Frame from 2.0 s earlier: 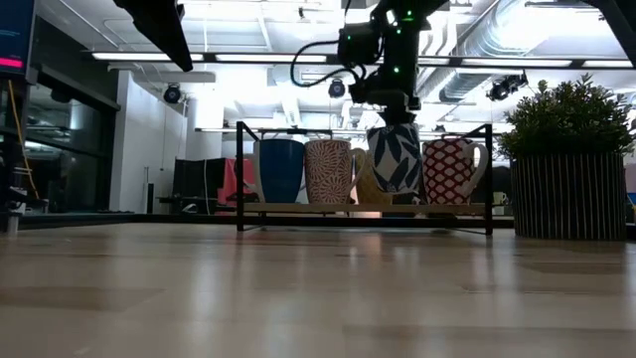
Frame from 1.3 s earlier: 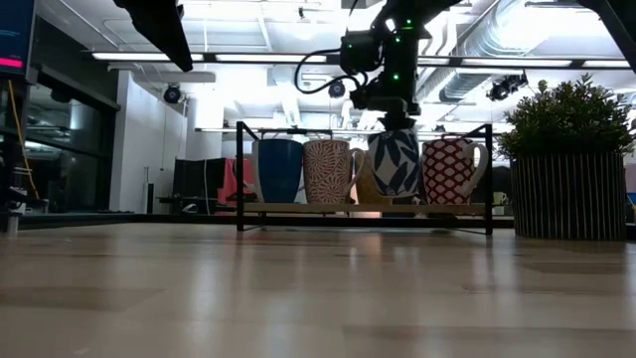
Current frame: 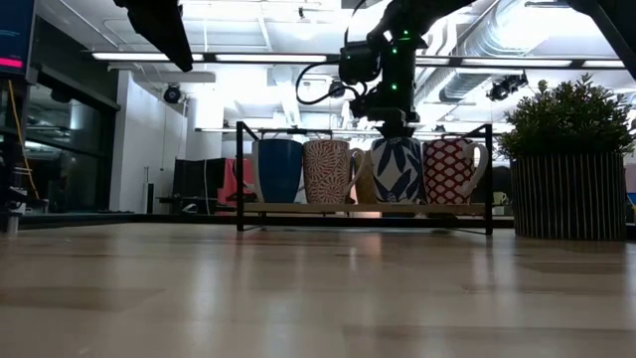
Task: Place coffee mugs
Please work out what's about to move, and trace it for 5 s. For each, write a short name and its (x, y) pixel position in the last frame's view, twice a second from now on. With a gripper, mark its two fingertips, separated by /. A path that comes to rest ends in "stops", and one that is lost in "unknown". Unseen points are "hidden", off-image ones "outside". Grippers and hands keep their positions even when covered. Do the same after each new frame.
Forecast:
right gripper: (393, 160)/(397, 159) (394, 160)/(399, 159) (395, 160)/(401, 159) (395, 160)/(401, 159) (395, 160)/(402, 159) (396, 160)/(402, 159) (396, 160)/(403, 159) (396, 160)/(406, 159) (398, 160)/(410, 159) (403, 152)/(414, 150) (411, 129)/(422, 127)

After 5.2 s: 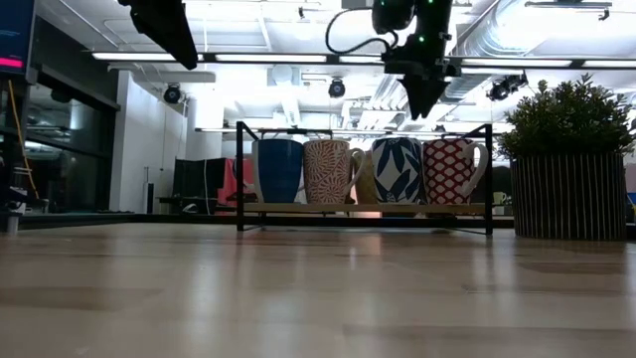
right gripper: (413, 120)/(425, 118) (428, 135)/(438, 131) (430, 146)/(441, 142) (430, 155)/(442, 152) (426, 158)/(438, 155) (423, 160)/(435, 157) (424, 160)/(435, 157) (427, 158)/(437, 155) (428, 151)/(438, 148) (409, 151)/(419, 149) (389, 150)/(399, 149)

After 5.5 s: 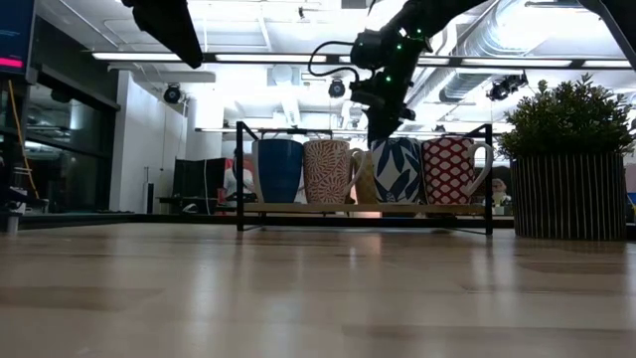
right gripper: (370, 150)/(380, 149) (373, 154)/(383, 153) (375, 159)/(385, 158) (379, 161)/(389, 160) (385, 163)/(395, 162) (384, 157)/(393, 155) (380, 148)/(389, 147) (390, 122)/(397, 121) (410, 92)/(416, 91) (427, 70)/(435, 62) (450, 85)/(458, 75)

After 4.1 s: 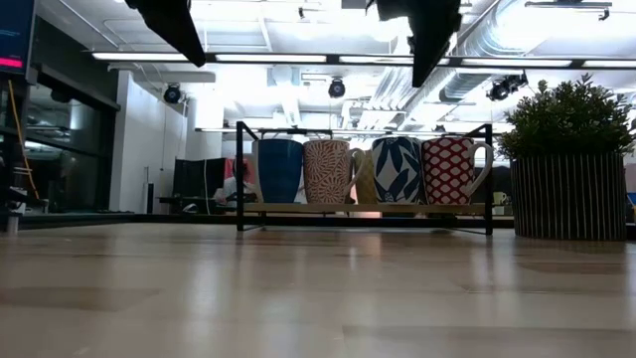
left gripper: (199, 68)/(205, 65) (199, 68)/(205, 65) (199, 68)/(205, 65) (199, 68)/(205, 65) (199, 68)/(205, 65) (199, 68)/(205, 65) (199, 68)/(205, 65) (199, 68)/(205, 65) (206, 64)/(212, 61) (235, 43)/(244, 31) (210, 29)/(206, 10)
right gripper: (414, 88)/(420, 87) (431, 65)/(439, 55) (456, 99)/(464, 91) (489, 96)/(494, 86) (491, 95)/(496, 85) (495, 93)/(501, 83) (500, 90)/(505, 81) stops

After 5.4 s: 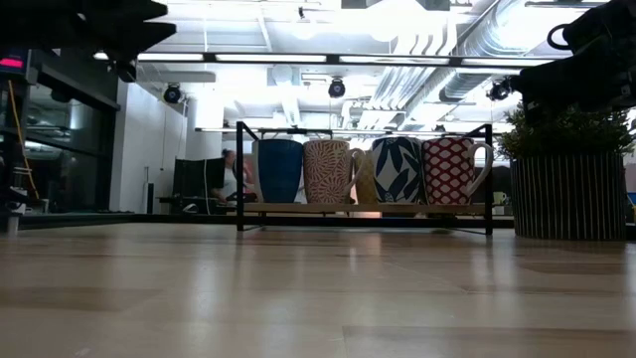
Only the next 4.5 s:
left gripper: (177, 28)/(168, 10) (166, 29)/(155, 11) (161, 48)/(150, 30) (166, 83)/(156, 66) (169, 73)/(160, 57) stops

